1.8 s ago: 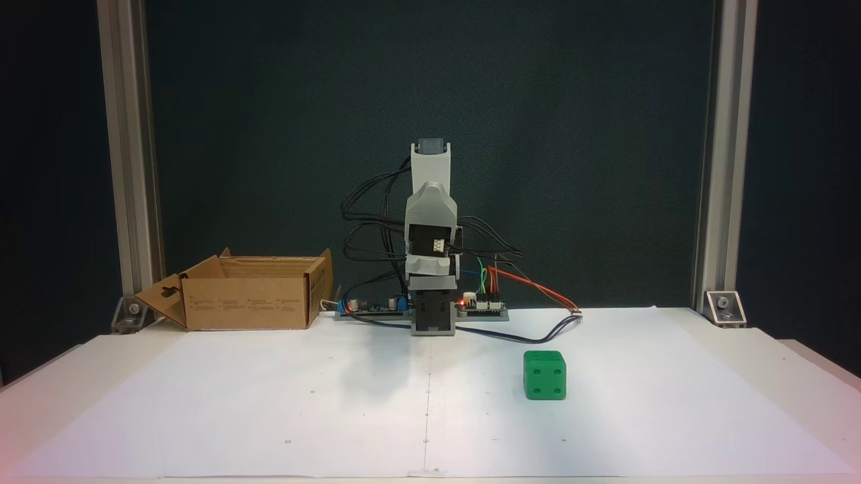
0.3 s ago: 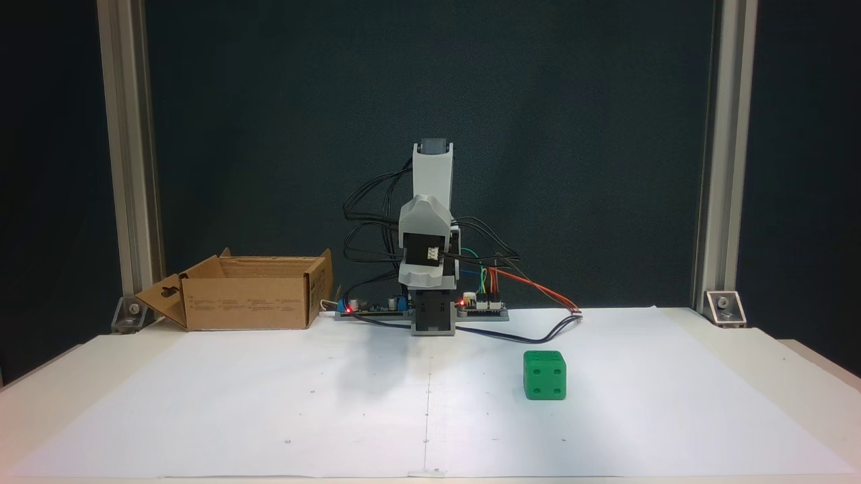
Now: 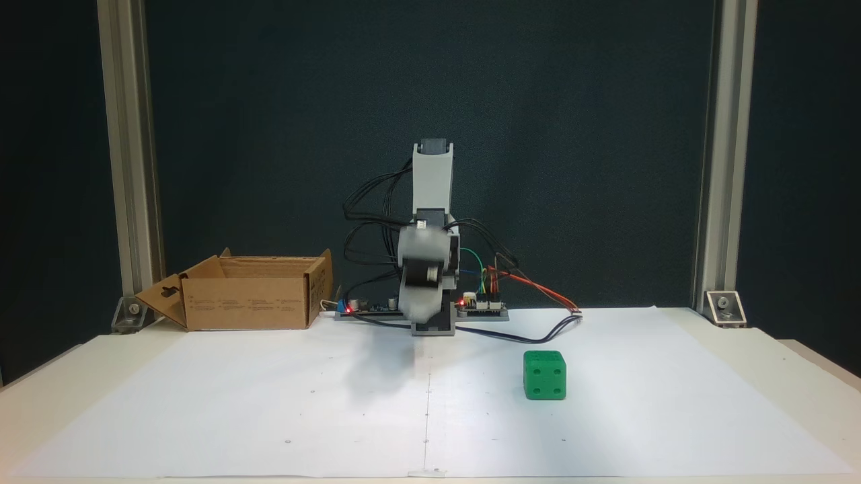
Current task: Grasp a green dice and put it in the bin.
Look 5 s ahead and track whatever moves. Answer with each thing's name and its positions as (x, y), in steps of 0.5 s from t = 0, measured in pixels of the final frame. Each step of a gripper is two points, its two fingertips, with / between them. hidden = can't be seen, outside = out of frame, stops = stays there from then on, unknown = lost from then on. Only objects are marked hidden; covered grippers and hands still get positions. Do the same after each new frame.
green dice: (545, 375) (545, 375) (545, 375) (545, 375) (545, 375) (545, 375) (545, 375) (545, 375) (545, 375) (545, 375) (540, 351)
robot gripper: (420, 304)/(420, 317) (448, 297)/(445, 301) (495, 278)/(490, 278) (513, 294)/(504, 291) (530, 310)/(519, 303) (548, 325)/(534, 316) (547, 354)/(534, 341) (540, 385)/(534, 364) (540, 402)/(535, 376) (540, 402)/(537, 379) (535, 379)/(534, 356)

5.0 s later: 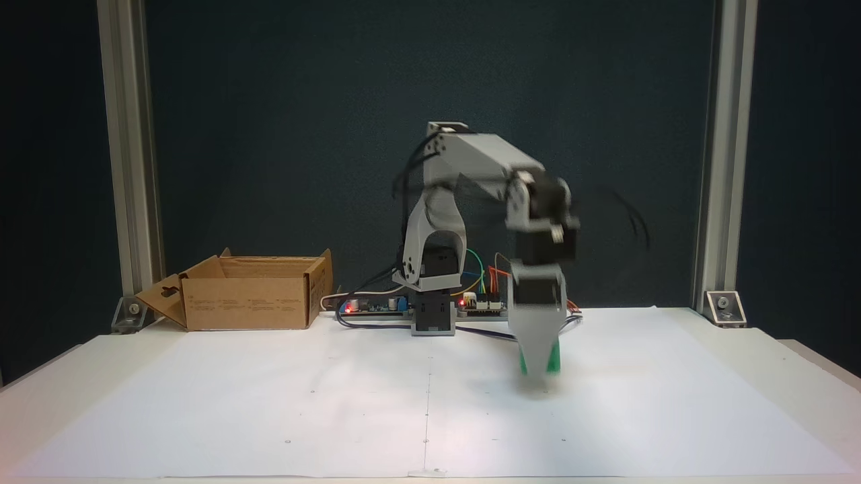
green dice: (540, 351) (490, 262) (378, 221) (295, 220) (260, 251) (250, 268) hidden hidden hidden hidden hidden
robot gripper: (535, 379)/(534, 356) (480, 283)/(498, 269) (356, 232)/(391, 237) (270, 225)/(310, 237) (236, 252)/(278, 261) (223, 266)/(269, 274) (192, 247)/(248, 266) (196, 164)/(245, 221) (452, 196)/(448, 255) (425, 323)/(426, 364) (425, 263)/(425, 336)

